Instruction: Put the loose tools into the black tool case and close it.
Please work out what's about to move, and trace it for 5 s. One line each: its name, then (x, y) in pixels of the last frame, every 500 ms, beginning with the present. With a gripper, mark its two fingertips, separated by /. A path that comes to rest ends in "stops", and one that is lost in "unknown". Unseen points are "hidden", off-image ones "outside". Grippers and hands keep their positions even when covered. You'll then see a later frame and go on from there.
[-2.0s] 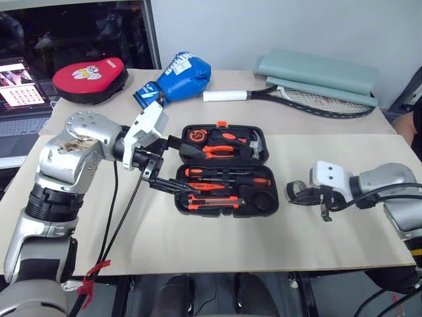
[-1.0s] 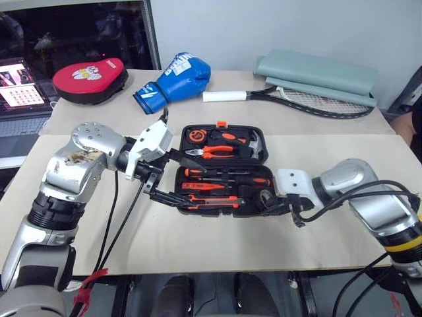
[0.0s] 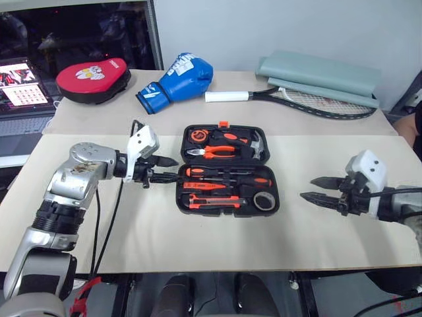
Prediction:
black tape roll: (264, 201) (266, 208) (268, 216) (270, 225) (268, 232) (266, 234) (266, 236) (265, 238) (273, 228) (283, 216) (287, 218)
black tool case with orange latch: (226, 171) (227, 177) (228, 184) (229, 192) (226, 197) (225, 197) (225, 198) (226, 199) (233, 188) (243, 174) (249, 173)
left gripper: (179, 163)/(182, 178) (175, 177)/(176, 184) (175, 190)/(175, 196) (175, 203)/(175, 207) (174, 192)/(174, 196) (175, 173)/(175, 176) (178, 172)/(177, 175) (181, 170)/(180, 174) (186, 164)/(186, 167) (193, 156)/(192, 159) (200, 154)/(198, 158)
right gripper: (310, 182)/(300, 194) (301, 188)/(296, 194) (292, 194)/(289, 199) (282, 200)/(282, 203) (286, 189)/(279, 194) (292, 166)/(277, 175) (281, 170)/(273, 176) (270, 174)/(269, 178) (277, 165)/(276, 168) (285, 154)/(284, 157) (292, 156)/(291, 159)

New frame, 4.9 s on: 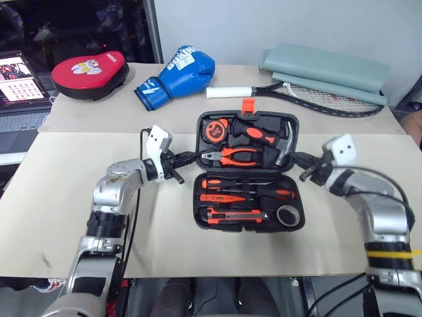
black tape roll: (288, 216) (283, 225) (278, 232) hidden hidden hidden hidden hidden hidden hidden hidden
black tool case with orange latch: (249, 172) (250, 180) (245, 201) (243, 210) (243, 211) (243, 207) (243, 201) stops
left gripper: (200, 153)/(198, 157) (199, 158)/(198, 162) (191, 166)/(192, 179) (174, 157)/(180, 180) (202, 160)/(203, 170) (204, 174)/(202, 179) (195, 188)/(193, 193) (232, 199)/(228, 205) (248, 202)/(245, 208) stops
right gripper: (291, 153)/(290, 157) (299, 168)/(295, 171) (302, 193)/(297, 208) (295, 249)/(291, 275) (276, 269)/(275, 277) (275, 244)/(275, 247) (280, 211)/(280, 215) (288, 230)/(287, 233) (284, 228)/(283, 231) (277, 227)/(276, 229) (275, 232)/(274, 234)

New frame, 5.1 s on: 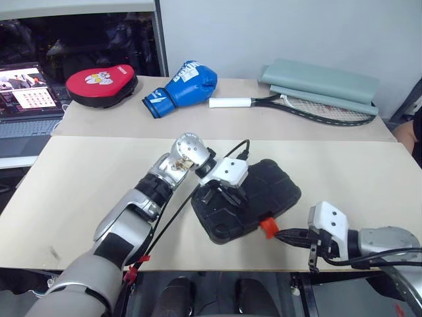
left gripper: (249, 201)/(245, 207) (249, 202)/(245, 208) (249, 203)/(245, 209) (249, 202)/(245, 208) (251, 201)/(247, 207) (253, 203)/(249, 209) (257, 206)/(253, 212) (259, 209)/(255, 214) (257, 206)/(253, 212) stops
right gripper: (275, 233)/(274, 236) (269, 236)/(268, 238) (264, 232)/(263, 235) (260, 229)/(260, 232) (266, 226)/(265, 229) (269, 226)/(268, 228) (269, 233)/(268, 236) (267, 238)/(266, 240) (258, 230)/(258, 232) (258, 227)/(257, 230) (261, 223)/(260, 226)

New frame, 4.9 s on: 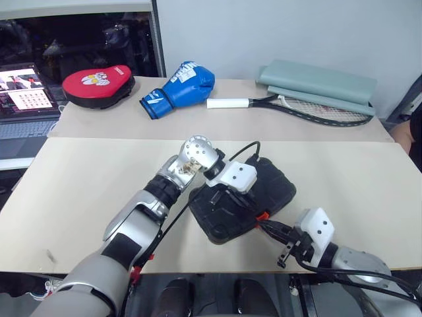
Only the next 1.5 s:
left gripper: (256, 205)/(252, 211) (259, 207)/(255, 213) (258, 205)/(254, 211) (247, 198)/(242, 205)
right gripper: (259, 221)/(258, 223) (269, 235)/(268, 238) (265, 226)/(265, 229) (281, 222)/(278, 226)

